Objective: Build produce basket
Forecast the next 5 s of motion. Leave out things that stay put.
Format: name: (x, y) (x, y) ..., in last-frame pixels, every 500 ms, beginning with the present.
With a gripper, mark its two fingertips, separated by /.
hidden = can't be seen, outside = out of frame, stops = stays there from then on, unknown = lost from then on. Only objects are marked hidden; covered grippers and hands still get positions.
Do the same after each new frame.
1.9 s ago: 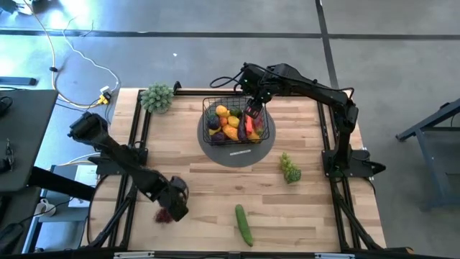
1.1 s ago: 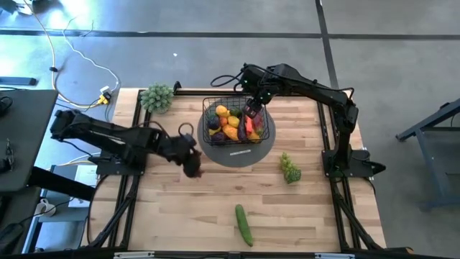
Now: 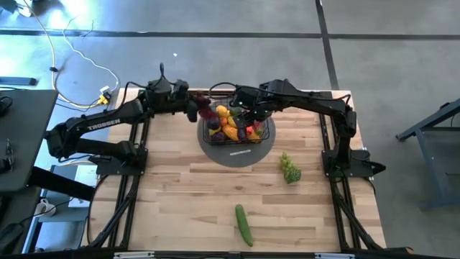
red grape bunch: (205, 107) (212, 116) (217, 124) (218, 127) (219, 131) stops
robot's left gripper: (210, 103)/(210, 103) (217, 109)/(218, 109) (219, 113)/(220, 113) (218, 112)/(221, 114) (216, 101)/(220, 103) (214, 94)/(218, 98) (200, 70)/(205, 76) (202, 71)/(207, 77) (207, 77)/(212, 82) (213, 92)/(218, 98) (216, 98)/(220, 105)
robot's right gripper: (247, 121)/(255, 117) (247, 122)/(256, 119) (250, 126)/(258, 122) (256, 128)/(263, 123) (257, 129)/(264, 123) (258, 135)/(264, 129) (269, 142)/(276, 136) (283, 154)/(291, 150) (287, 163)/(296, 158) (288, 170)/(297, 164) (287, 174)/(293, 171)

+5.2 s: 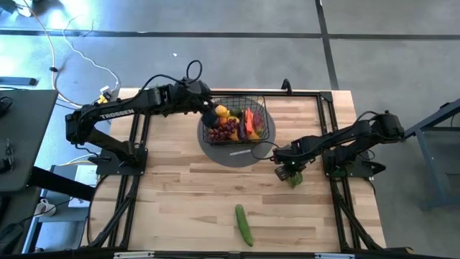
green grape bunch: (291, 173) (282, 174) (264, 150) (247, 127) (229, 103) (226, 114) (224, 121) (225, 118) stops
robot's left gripper: (213, 99)/(218, 105) (201, 97)/(206, 103) (190, 88)/(196, 93) (183, 79)/(188, 85) (184, 79)/(189, 85) (187, 83)/(193, 88) stops
robot's right gripper: (289, 174)/(291, 173) (276, 177)/(277, 176) (254, 158)/(255, 158) (238, 116)/(238, 116) (224, 104)/(224, 104) (219, 120)/(219, 119) (220, 124)/(220, 124) (220, 124)/(222, 120) (221, 118)/(225, 113) (222, 120)/(225, 115) (217, 116)/(220, 111)

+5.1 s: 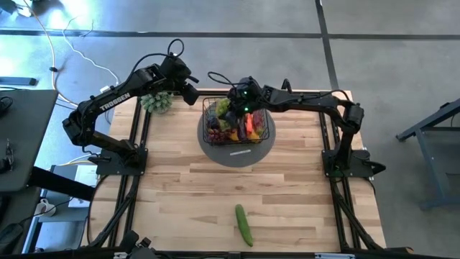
green cucumber: (244, 225) (244, 225) (244, 225) (244, 225) (244, 225) (244, 225) (244, 225) (244, 225) (245, 225) (246, 197) (245, 147)
robot's left gripper: (186, 84)/(192, 88) (186, 84)/(192, 89) (190, 91)/(195, 97) (192, 102)/(195, 109) (181, 108)/(184, 115) (177, 118)/(180, 125) (178, 124)/(181, 131) stops
robot's right gripper: (218, 117)/(221, 112) (221, 119)/(226, 112) (228, 125)/(234, 118) (227, 136)/(234, 130) (224, 163)/(233, 158) (229, 194)/(240, 190) (236, 216)/(247, 211) (235, 221)/(246, 217) (240, 219)/(245, 217) (242, 197)/(246, 195) (238, 148)/(242, 146)

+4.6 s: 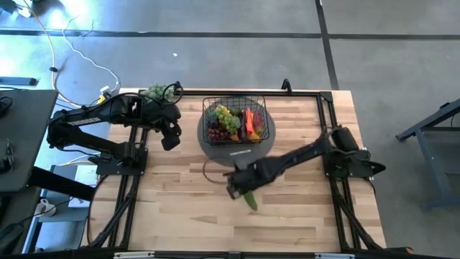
green cucumber: (246, 191) (245, 137) (248, 118) (250, 119) stops
robot's left gripper: (178, 123)/(181, 130) (178, 122)/(181, 130) (178, 122)/(181, 130) (176, 129)/(179, 136) (178, 140)/(180, 146) (180, 146)/(180, 152) (183, 149)/(182, 156) (184, 153)/(183, 159) stops
robot's right gripper: (241, 189)/(245, 187) (239, 138)/(243, 135) (243, 109)/(247, 108) (243, 116)/(250, 113) (242, 113)/(251, 110) (240, 117)/(248, 111) (253, 107)/(261, 99) (280, 100)/(288, 91) (287, 123)/(292, 113) (290, 138)/(293, 128) (292, 142)/(293, 132)

